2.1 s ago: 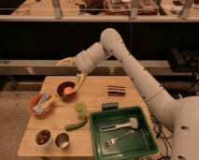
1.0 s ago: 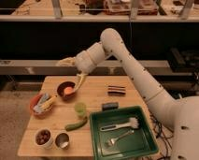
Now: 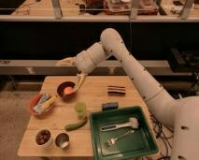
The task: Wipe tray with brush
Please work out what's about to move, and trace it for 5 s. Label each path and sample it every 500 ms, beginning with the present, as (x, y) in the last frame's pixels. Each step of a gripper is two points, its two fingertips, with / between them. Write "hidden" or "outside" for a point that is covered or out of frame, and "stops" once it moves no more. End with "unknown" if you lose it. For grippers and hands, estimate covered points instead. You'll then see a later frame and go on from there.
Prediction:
robot's right gripper: (71, 89)/(57, 66) (72, 90)/(57, 67) (91, 94)/(75, 74) (112, 101)/(95, 81) (119, 106)/(102, 85) (119, 106)/(102, 86) (118, 113)/(102, 93) (120, 132)/(107, 112) (121, 141)/(109, 120) (122, 140)/(110, 120) (126, 135)/(116, 116)

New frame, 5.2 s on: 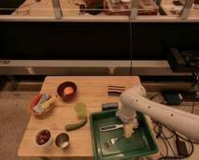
white dish brush: (121, 125) (121, 125) (122, 130) (121, 129) (122, 124) (116, 119) (114, 124) (115, 126) (117, 126) (120, 128) (122, 129)
metal fork: (118, 139) (118, 139) (119, 137) (118, 133) (117, 125) (111, 121) (109, 125) (109, 127) (110, 127) (111, 129) (112, 130)
robot's right gripper: (126, 134)/(116, 115) (124, 136)/(115, 117) (121, 132)/(118, 124) (120, 129)/(119, 127) (121, 124)/(120, 122) (114, 118)/(113, 116) (112, 124)/(111, 122) (114, 131)/(110, 121) (117, 134)/(108, 115) (114, 132)/(109, 121) (113, 128)/(112, 126)

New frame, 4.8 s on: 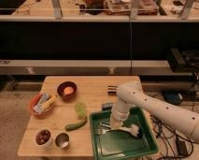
white dish brush: (122, 129) (122, 129) (123, 129) (123, 128) (122, 127) (121, 125) (121, 124) (120, 125) (116, 125) (111, 125) (111, 129)
metal fork: (112, 130) (112, 130) (112, 130) (112, 130) (112, 130) (112, 130) (111, 132) (110, 137) stops
green plastic tray: (123, 133) (123, 133) (123, 133) (123, 133) (123, 133) (123, 133) (123, 138) stops
robot's right gripper: (113, 129)/(111, 125) (117, 131)/(114, 125) (124, 134)/(119, 118) (126, 134)/(120, 115) (126, 132)/(121, 115) (124, 126)/(123, 121) (124, 124)/(124, 122) (123, 124)/(123, 122) (120, 121)/(119, 120) (113, 126)/(113, 125) (113, 127)/(112, 125)

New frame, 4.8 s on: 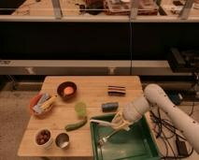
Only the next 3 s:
white dish brush: (111, 125) (111, 134) (106, 140) (95, 141) (97, 136) (113, 129) (120, 135)
robot's right gripper: (113, 126)/(113, 125) (112, 134)/(112, 133) (109, 140)/(108, 139) (95, 143)/(94, 142) (99, 137)/(98, 135) (115, 129)/(115, 128) (122, 134)/(122, 133)

